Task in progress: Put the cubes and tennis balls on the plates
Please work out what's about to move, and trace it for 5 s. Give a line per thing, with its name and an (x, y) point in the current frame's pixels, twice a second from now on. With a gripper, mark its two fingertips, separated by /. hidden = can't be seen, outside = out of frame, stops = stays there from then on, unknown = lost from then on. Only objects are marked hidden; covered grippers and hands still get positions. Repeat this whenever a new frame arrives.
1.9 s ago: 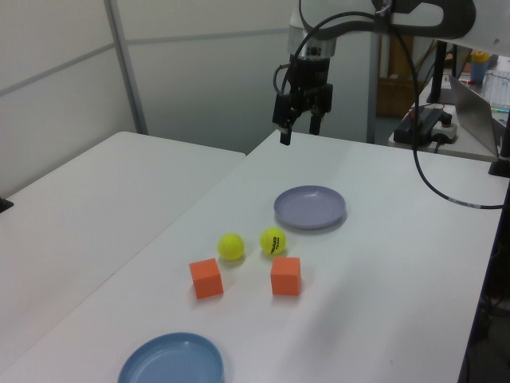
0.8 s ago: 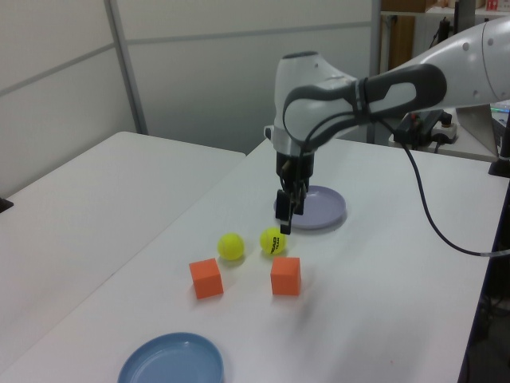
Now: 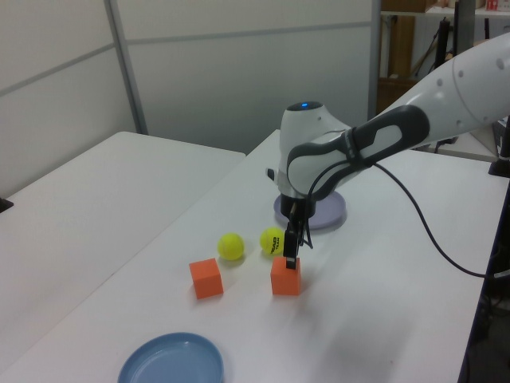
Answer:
orange cube: (286, 276) (286, 276) (281, 272) (249, 264) (210, 301) (187, 340) (181, 359) (179, 363) stops
gripper: (299, 245)/(291, 267) (292, 262)/(287, 285) (288, 270)/(283, 287) (251, 254)/(242, 269) (214, 284)/(201, 303) (194, 333)/(180, 357) (185, 348)/(170, 372) (184, 334)/(162, 371) (191, 284)/(161, 312) (212, 242)/(189, 267) (220, 229)/(211, 254)

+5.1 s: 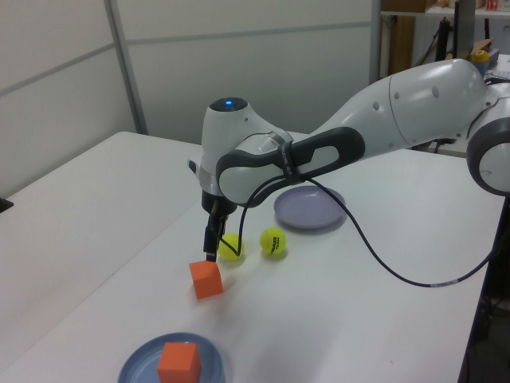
orange cube: (206, 278) (206, 278) (206, 278) (205, 279) (203, 280) (185, 269) (173, 324) (172, 339) (184, 342) (179, 342) (179, 342)
gripper: (220, 234)/(212, 259) (217, 250)/(210, 274) (214, 254)/(211, 278) (215, 261)/(215, 286) (210, 274)/(209, 290) (196, 264)/(191, 280) (187, 311)/(175, 334) (187, 331)/(175, 356) (187, 327)/(172, 360) (202, 266)/(183, 300) (250, 189)/(236, 210)

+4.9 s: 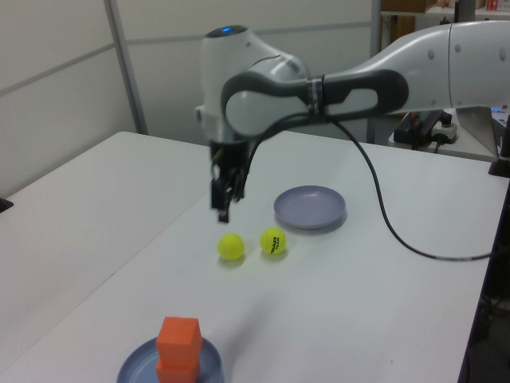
yellow tennis ball with black logo: (273, 241) (273, 241) (273, 241) (273, 241) (273, 241) (273, 242) (272, 230) (305, 197) (307, 198) (301, 203) (297, 205)
gripper: (239, 198)/(224, 221) (280, 190)/(268, 208) (291, 209)/(279, 228) (290, 217)/(278, 236) (286, 225)/(274, 245) (278, 240)/(266, 260) (272, 233)/(263, 247) (309, 193)/(298, 203) (312, 199)/(300, 209) (306, 195)/(291, 207) (283, 177)/(264, 191)

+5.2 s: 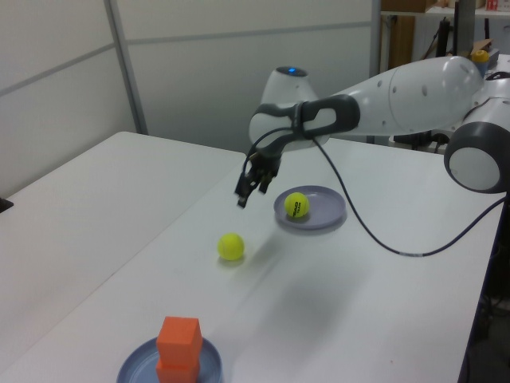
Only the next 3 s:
plain yellow tennis ball: (231, 247) (231, 247) (231, 247) (227, 251) (229, 230) (300, 199) (324, 201)
gripper: (265, 190)/(246, 204) (243, 224)/(224, 238) (242, 234)/(223, 250) (237, 244)/(222, 258) (239, 225)/(225, 237) (307, 195)/(293, 205) (333, 198)/(319, 208)

